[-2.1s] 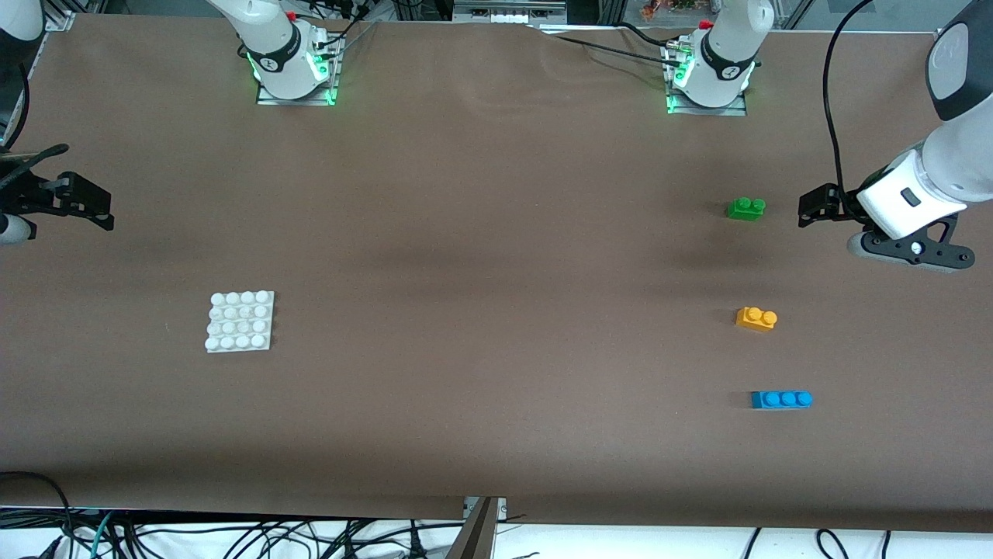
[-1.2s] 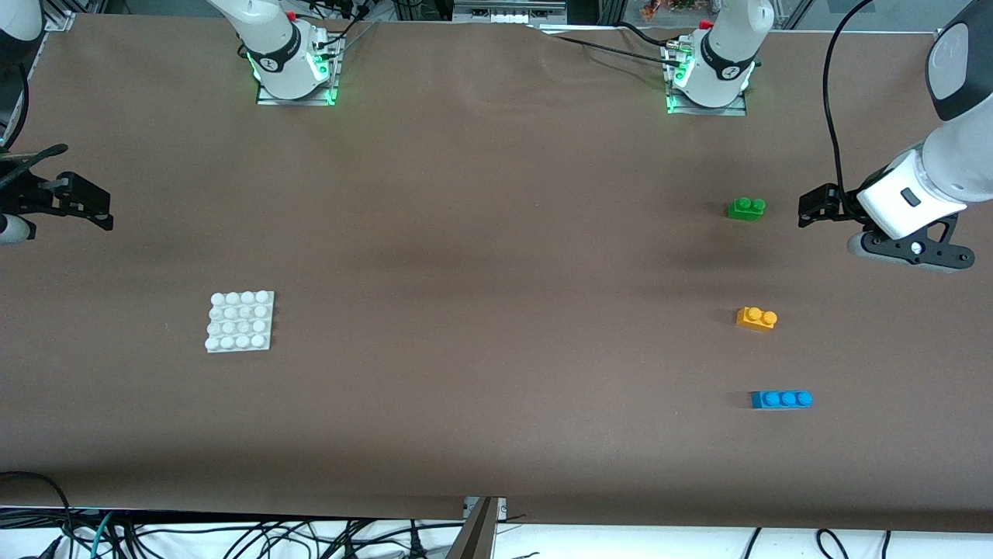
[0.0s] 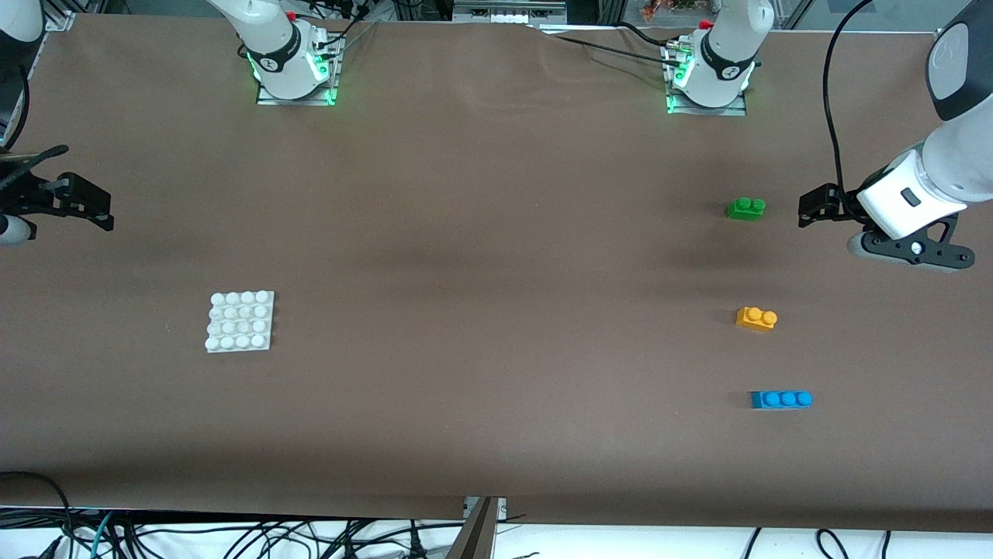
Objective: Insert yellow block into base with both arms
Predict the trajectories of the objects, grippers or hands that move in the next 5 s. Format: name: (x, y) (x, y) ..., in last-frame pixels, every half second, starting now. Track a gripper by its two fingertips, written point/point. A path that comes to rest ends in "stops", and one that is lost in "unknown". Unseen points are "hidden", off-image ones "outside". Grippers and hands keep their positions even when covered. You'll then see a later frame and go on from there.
robot's right gripper: (37, 232)/(107, 225) (36, 233)/(107, 225) (36, 233)/(106, 225) (37, 234)/(107, 226) (80, 255)/(142, 247) (145, 293)/(196, 289) (194, 316)/(238, 317) (204, 322)/(245, 324) stops

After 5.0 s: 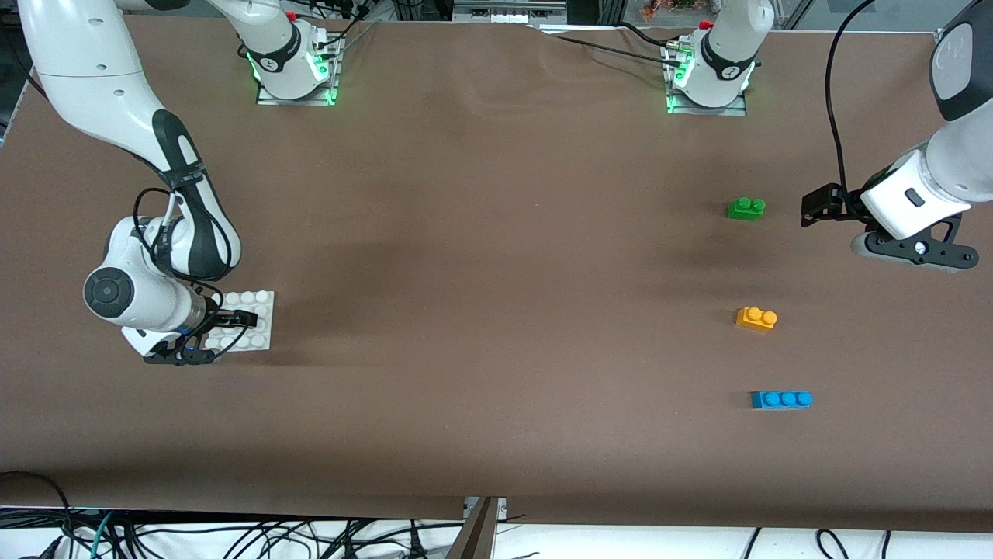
white studded base: (241, 321) (256, 325) (291, 325) (338, 323) (381, 320) (422, 316) (457, 311) (491, 305) (507, 299) stops
robot's right gripper: (207, 322)/(248, 323) (216, 328)/(257, 327) (270, 336)/(310, 334) (317, 331)/(357, 331) (370, 322)/(409, 322) (402, 320)/(442, 323) (438, 317)/(477, 320) (472, 310)/(511, 312) (489, 304)/(529, 306) stops

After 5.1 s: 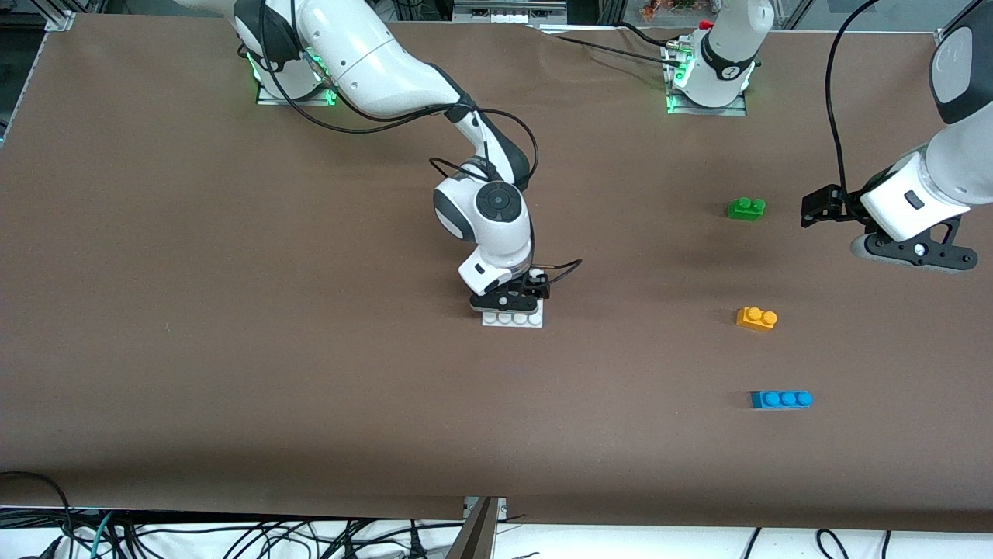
robot's left gripper: (805, 221)/(863, 231) (810, 223)/(868, 232) (802, 232)/(857, 241) (805, 236)/(860, 245) (807, 230)/(863, 239) (805, 231)/(862, 240) (783, 275)/(834, 283) (761, 302)/(808, 312) (747, 319)/(790, 331) stops
robot's right gripper: (493, 300)/(533, 303) (466, 313)/(511, 315) (349, 344)/(402, 344) (220, 302)/(280, 305) (101, 262)/(167, 264) (47, 235)/(113, 240) outside/(67, 208) (2, 205)/(69, 210) stops

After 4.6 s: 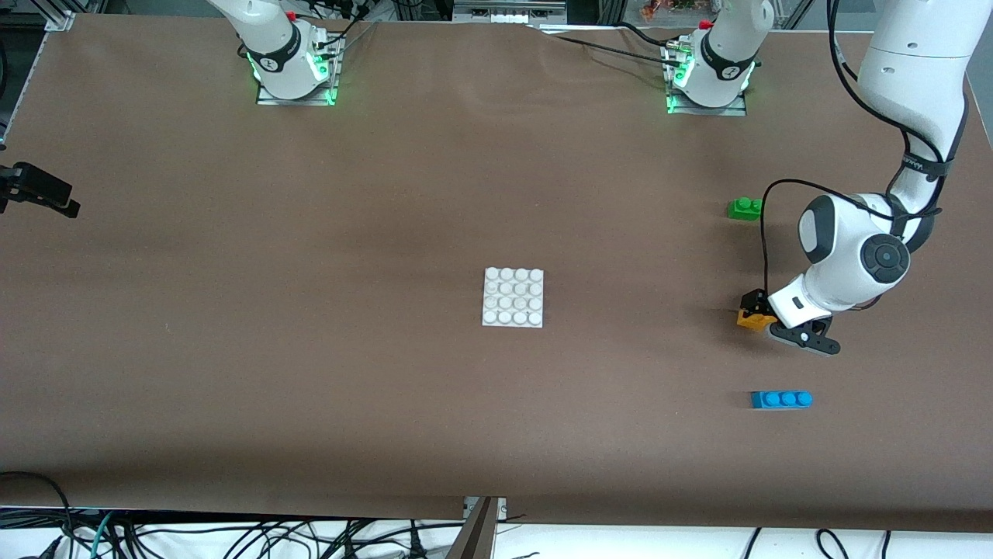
yellow block: (756, 318) (757, 318) (759, 318) (757, 320) (741, 320) (681, 305) (572, 276) hidden hidden hidden hidden
robot's left gripper: (746, 314)/(786, 327) (745, 315)/(784, 327) (747, 317)/(776, 327) (746, 317)/(776, 327) (735, 314)/(765, 324) (667, 301)/(698, 307) (556, 271)/(587, 272) (505, 280)/(535, 280) (497, 282)/(526, 281) stops

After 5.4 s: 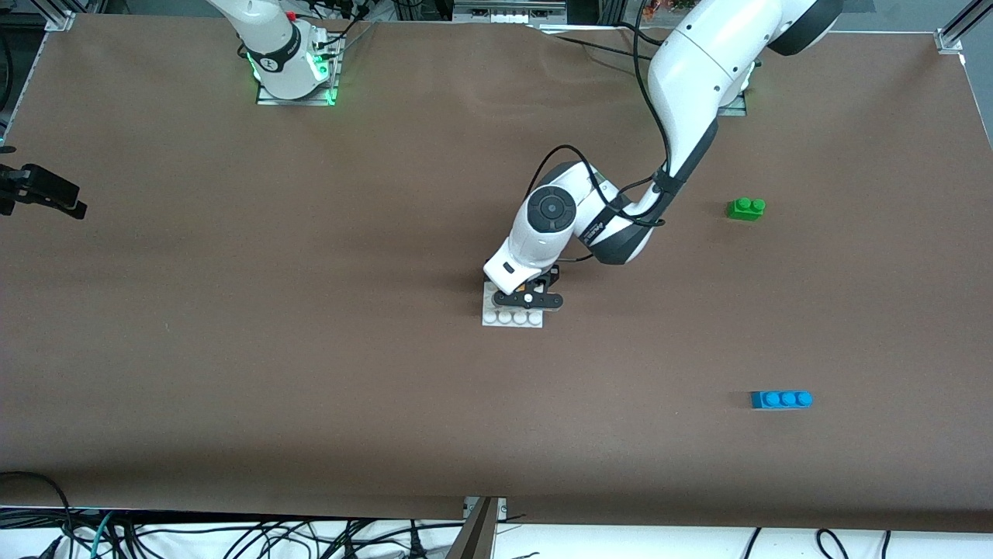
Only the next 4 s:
robot's left gripper: (499, 283)/(528, 284) (495, 281)/(531, 284) (509, 280)/(553, 281) (571, 249)/(624, 247) (718, 228)/(778, 231) (772, 206)/(831, 208) (769, 200)/(828, 203) stops

